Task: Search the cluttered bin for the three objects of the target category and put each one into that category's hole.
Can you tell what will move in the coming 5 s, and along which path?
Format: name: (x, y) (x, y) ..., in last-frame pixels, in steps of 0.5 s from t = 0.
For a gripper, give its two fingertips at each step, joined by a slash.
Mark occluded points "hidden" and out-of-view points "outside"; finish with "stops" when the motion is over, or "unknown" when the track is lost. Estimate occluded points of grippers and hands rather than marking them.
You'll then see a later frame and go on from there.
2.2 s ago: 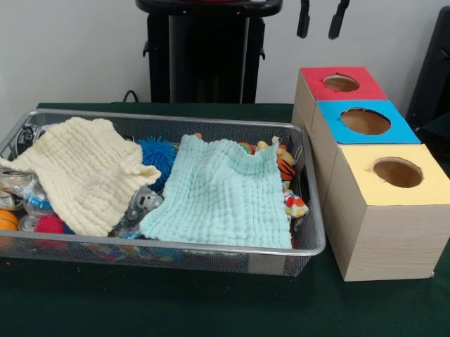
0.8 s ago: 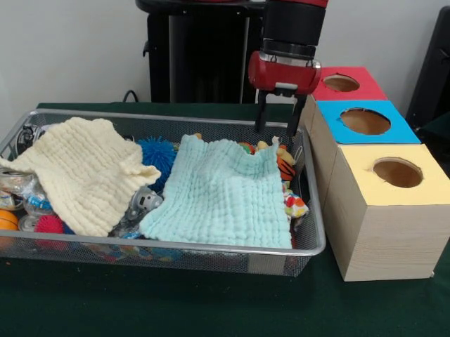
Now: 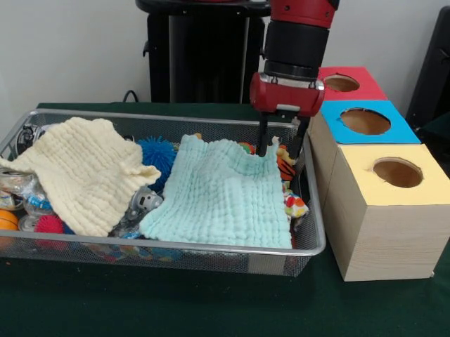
mint green cloth: (221, 194) (221, 194) (221, 194) (221, 194) (221, 194) (221, 194) (221, 194) (221, 194) (217, 196) (215, 196) (212, 189)
crumpled polka-dot paper: (276, 201) (276, 201) (276, 201) (276, 201) (276, 201) (276, 201) (276, 201) (275, 201) (272, 203) (271, 204) (262, 192)
gripper: (288, 157)/(263, 155) (309, 194)/(283, 192) (313, 210)/(287, 206) (308, 194)/(281, 184) (300, 168)/(273, 152) (280, 170)/(256, 153) (254, 178)/(232, 161) (237, 194)/(216, 178) (232, 202)/(213, 185) (226, 197)/(226, 197) (222, 177)/(222, 177)

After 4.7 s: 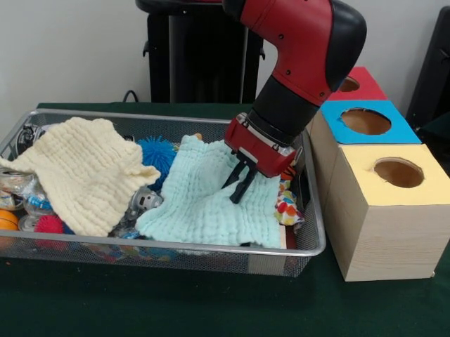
mint green cloth: (215, 196) (210, 184) (183, 155) (142, 155) (143, 197) (175, 197) (198, 195) (202, 195) stops
crumpled polka-dot paper: (271, 204) (255, 184) (222, 154) (178, 156) (182, 191) (215, 193) (238, 193) (240, 190) stops
cream cloth: (83, 172) (83, 172) (83, 172) (83, 172) (83, 172) (88, 170) (93, 169) stops
gripper: (225, 195)/(225, 195) (215, 150)/(215, 150) (181, 112)/(181, 112) (125, 106)/(125, 106) (126, 176)/(126, 176) (162, 192)/(160, 190) (220, 188)/(195, 178) (231, 156)/(205, 144) (222, 145)/(194, 131) (230, 155)/(203, 142) (289, 160)/(263, 148)

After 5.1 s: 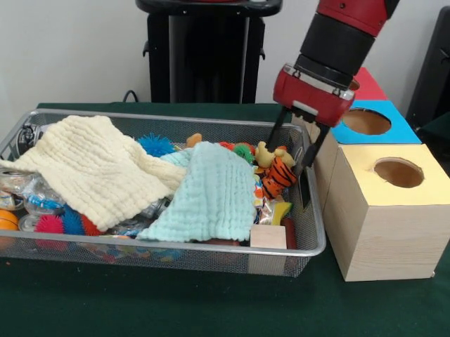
mint green cloth: (205, 195) (203, 196) (189, 198) (187, 198) (193, 197) (195, 196) stops
crumpled polka-dot paper: (242, 189) (240, 192) (226, 193) (221, 192) (232, 189) (234, 190) (234, 190) (233, 193) (234, 193) stops
gripper: (296, 163)/(270, 150) (272, 192)/(248, 179) (233, 213)/(211, 200) (222, 214)/(200, 200) (241, 202)/(220, 188) (263, 182)/(241, 169) (257, 185)/(235, 173) (257, 198)/(236, 187) (258, 197)/(236, 186) (256, 169)/(233, 157) (243, 172)/(219, 159)

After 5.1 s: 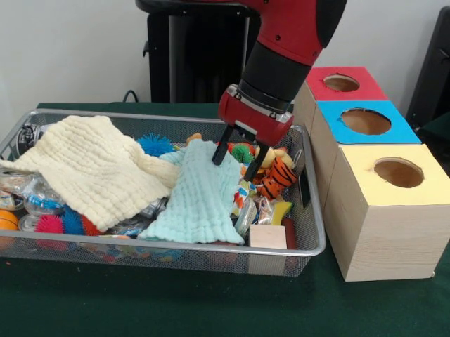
crumpled polka-dot paper: (235, 190) (235, 190) (235, 190) (235, 190) (235, 190) (233, 190) (230, 190) (229, 190) (232, 190) (230, 191) (226, 193)
gripper: (239, 177)/(216, 165) (249, 174)/(225, 162) (259, 164)/(235, 151) (270, 179)/(246, 167) (279, 197)/(255, 186) (271, 198)/(248, 188) (264, 197)/(241, 187) (263, 193)/(239, 183) (259, 191)/(235, 181) (241, 202)/(218, 191) (231, 209)/(213, 201)

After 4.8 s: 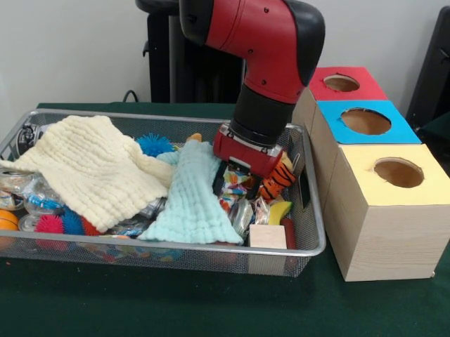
mint green cloth: (191, 197) (192, 199) (194, 193) (198, 176) (209, 169) (240, 187) (241, 202) stops
crumpled polka-dot paper: (227, 192) (224, 194) (225, 180) (234, 141) (254, 122) (309, 127) (324, 126) (361, 110) (398, 108) (398, 125) (383, 144)
gripper: (237, 207)/(214, 197) (221, 205)/(220, 204) (221, 190)/(221, 190) (236, 135)/(236, 135) (252, 117)/(252, 117) (317, 122)/(317, 122) (339, 118)/(339, 118) (374, 99)/(374, 99) (419, 93)/(419, 93) (417, 121)/(417, 121) (395, 153)/(395, 153)

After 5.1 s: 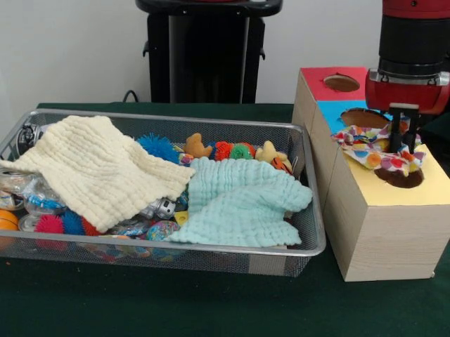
crumpled polka-dot paper: (380, 148) (374, 165) (371, 175) (371, 176) (371, 175) (371, 175) (375, 170) (379, 168) (382, 178) (385, 182) (386, 183)
gripper: (396, 156)/(396, 156) (395, 168)/(395, 168) (387, 184)/(387, 184) (388, 185)/(388, 185) (388, 184)/(388, 184) (388, 184)/(388, 184) (384, 181)/(384, 181) (383, 176)/(383, 176) (378, 200)/(378, 200) (381, 211)/(381, 211) (381, 211)/(381, 211)

